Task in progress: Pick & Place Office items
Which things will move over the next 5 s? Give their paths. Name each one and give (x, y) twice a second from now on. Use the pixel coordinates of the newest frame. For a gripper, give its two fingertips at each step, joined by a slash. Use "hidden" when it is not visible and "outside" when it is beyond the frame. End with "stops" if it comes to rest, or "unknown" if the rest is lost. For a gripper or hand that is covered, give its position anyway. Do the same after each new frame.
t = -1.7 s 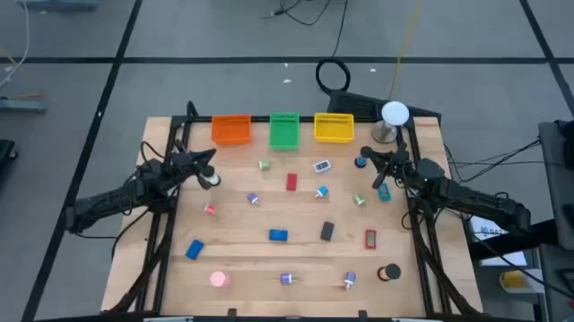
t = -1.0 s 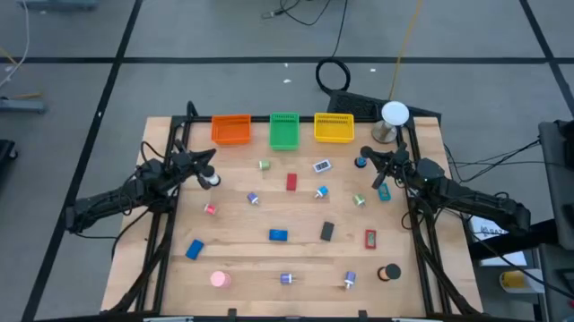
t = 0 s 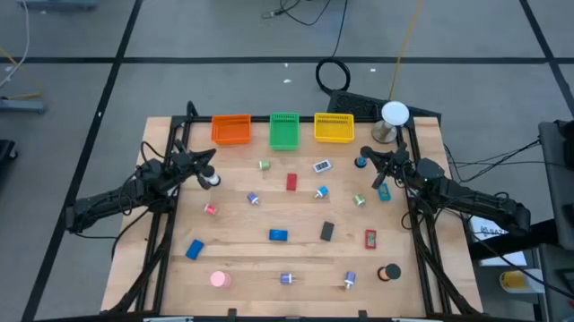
robot's left gripper: (217, 150)/(217, 150) (217, 150)/(217, 150) (215, 148)/(216, 148) (218, 154)/(219, 155) (226, 164)/(226, 164) (229, 159)/(229, 160) (231, 151)/(231, 151) (218, 158)/(218, 158) (204, 166)/(213, 172) (201, 161)/(216, 171) (201, 170)/(214, 179)

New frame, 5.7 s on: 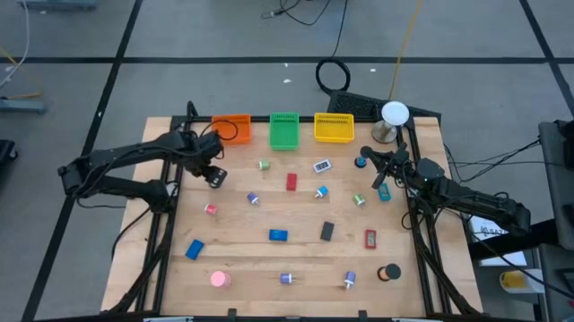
white thread spool with black ends: (212, 178) (223, 157) (256, 161) (274, 165) (276, 164) (279, 163) (280, 163) (279, 163) (278, 162) (279, 136) (281, 120)
robot's left gripper: (205, 173)/(215, 178) (217, 151)/(226, 157) (250, 156)/(256, 165) (272, 160)/(276, 169) (275, 157)/(280, 168) (277, 153)/(283, 168) (279, 153)/(283, 163) (277, 152)/(283, 167) (277, 153)/(282, 163) (279, 120)/(285, 129) (275, 112)/(282, 119)

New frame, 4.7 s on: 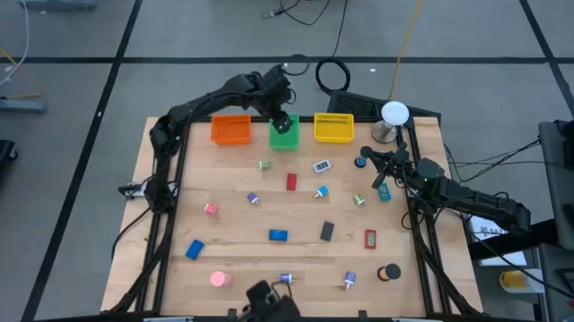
robot's left gripper: (278, 111)/(284, 120) (276, 112)/(283, 119) (276, 114)/(283, 121) (275, 113)/(284, 122) (270, 104)/(277, 113) (276, 127)/(277, 130) (270, 153)/(271, 155) (272, 158)/(272, 161) stops

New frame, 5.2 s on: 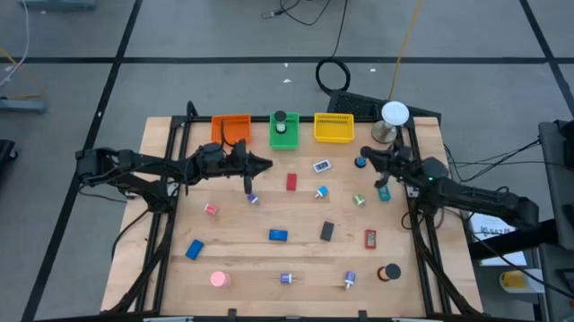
small red box: (291, 182) (291, 182) (291, 182) hidden hidden hidden hidden hidden hidden (233, 129) (227, 130)
robot's left gripper: (273, 163)/(273, 165) (276, 177)/(276, 178) (289, 179)/(292, 182) (290, 176)/(302, 185) (287, 176)/(300, 184) (281, 179)/(289, 186) (279, 178)/(289, 188) (280, 178)/(285, 184) (238, 139)/(245, 145) (223, 129)/(231, 130) (221, 129)/(229, 130)
robot's right gripper: (362, 152)/(362, 152) (340, 154)/(340, 154) (339, 155)/(339, 155) (338, 158)/(338, 158) stops

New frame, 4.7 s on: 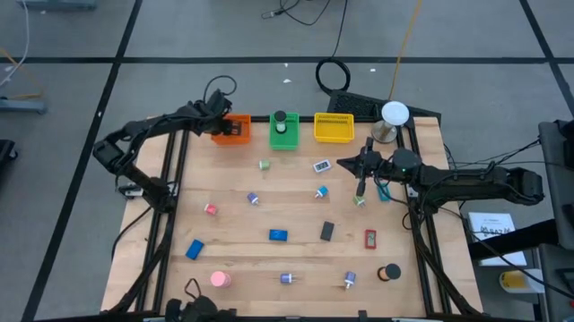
robot's left gripper: (220, 128)/(228, 129) (222, 132)/(230, 132) (220, 129)/(231, 130) (249, 131)/(251, 133) (260, 165)/(261, 167) (262, 173)/(262, 174) stops
robot's right gripper: (337, 160)/(337, 160) (337, 160)/(337, 160) (337, 159)/(337, 159) (338, 159)/(338, 159) (335, 163)/(335, 163) (320, 196)/(320, 190) (322, 203)/(317, 190) (324, 199)/(320, 190) stops

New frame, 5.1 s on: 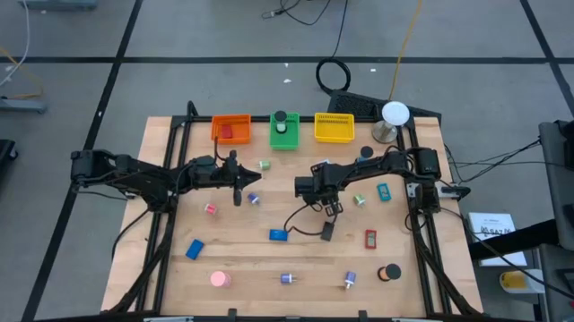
robot's right gripper: (325, 196)/(323, 189) (299, 195)/(298, 188) (283, 189)/(284, 183) (282, 192)/(283, 185) (285, 192)/(287, 183) (295, 185)/(299, 172) (296, 180)/(297, 176) (297, 186)/(297, 186) (294, 189)/(294, 188) (293, 191)/(290, 179) (291, 194)/(289, 184)

